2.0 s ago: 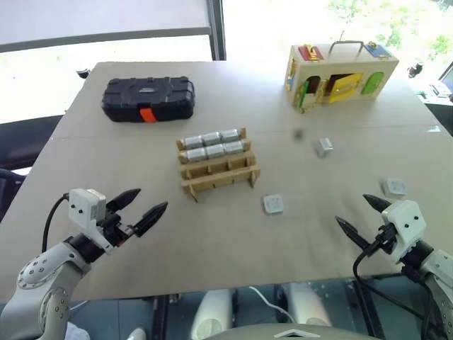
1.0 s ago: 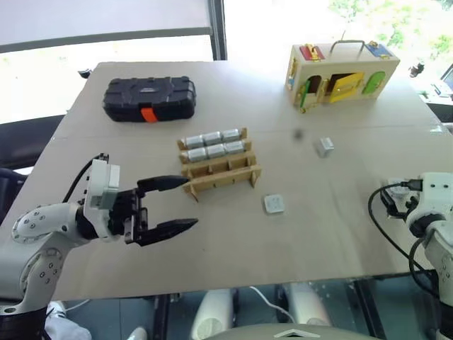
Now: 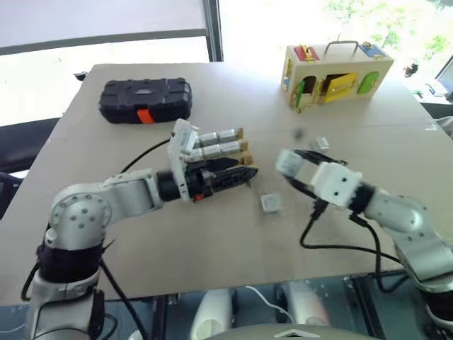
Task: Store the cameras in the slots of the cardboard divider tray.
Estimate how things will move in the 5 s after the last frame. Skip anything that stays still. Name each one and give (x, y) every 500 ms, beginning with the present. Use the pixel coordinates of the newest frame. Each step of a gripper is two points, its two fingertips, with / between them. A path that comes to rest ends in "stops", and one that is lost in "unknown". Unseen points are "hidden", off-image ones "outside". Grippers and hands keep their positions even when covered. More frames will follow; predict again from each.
small silver camera: (289, 163) (250, 155) (211, 146) (202, 155) (201, 163) (200, 171) stops
left gripper: (239, 161)/(258, 170) (224, 153)/(237, 161) (210, 144)/(216, 153) (205, 150)/(210, 163) (204, 154)/(210, 174) (202, 159)/(209, 184) (202, 163)/(209, 193) (193, 180)/(201, 213) (189, 186)/(198, 220) stops
right gripper: (285, 176)/(294, 151) (282, 181)/(292, 150) (280, 187)/(291, 150) (282, 183)/(292, 142) (283, 178)/(293, 138) (285, 174)/(294, 133) (278, 193)/(292, 165) (275, 204)/(291, 187) (275, 212)/(293, 198) (268, 210)/(287, 195) (268, 208)/(285, 193)

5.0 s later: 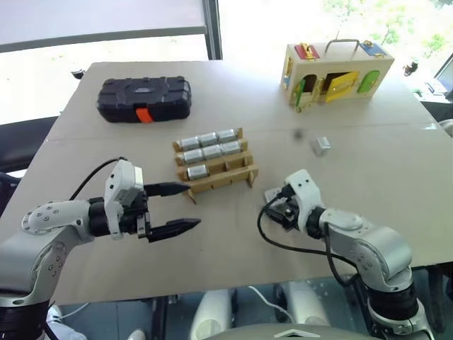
small silver camera: (275, 198) (273, 174) (251, 169) (247, 169) (226, 156) (223, 163) (222, 167) stops
small silver camera: (324, 147) (324, 147) (324, 147) (324, 147) (324, 147) (324, 147) (324, 147) (324, 147) (328, 142) (250, 147) (239, 161)
left gripper: (191, 187)/(201, 220) (202, 176)/(211, 208) (231, 166)/(245, 174) (245, 164)/(253, 170) (224, 151)/(232, 160) (220, 157)/(228, 168) (226, 154)/(231, 174) (205, 150)/(215, 179) (202, 163)/(214, 198) (185, 183)/(201, 216) (175, 193)/(195, 226)
right gripper: (268, 208)/(285, 193) (269, 186)/(280, 166) (251, 184)/(253, 157) (246, 184)/(248, 157) (290, 169)/(302, 130) (302, 161)/(310, 121) (303, 165)/(315, 127) (311, 155)/(333, 141) (321, 149)/(336, 140) (246, 157)/(247, 138) (236, 171)/(238, 153)

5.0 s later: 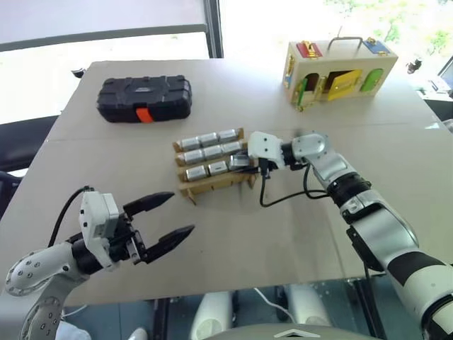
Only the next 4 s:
small silver camera: (239, 161) (238, 163) (237, 171) (236, 170) (236, 170) (234, 168) (235, 169) stops
right gripper: (236, 171)/(238, 153) (234, 171)/(236, 154) (239, 184)/(229, 153) (237, 182)/(230, 152) (235, 180)/(230, 151) (234, 176)/(231, 155) (236, 176)/(232, 160) (236, 176)/(234, 159) (256, 178)/(257, 150)

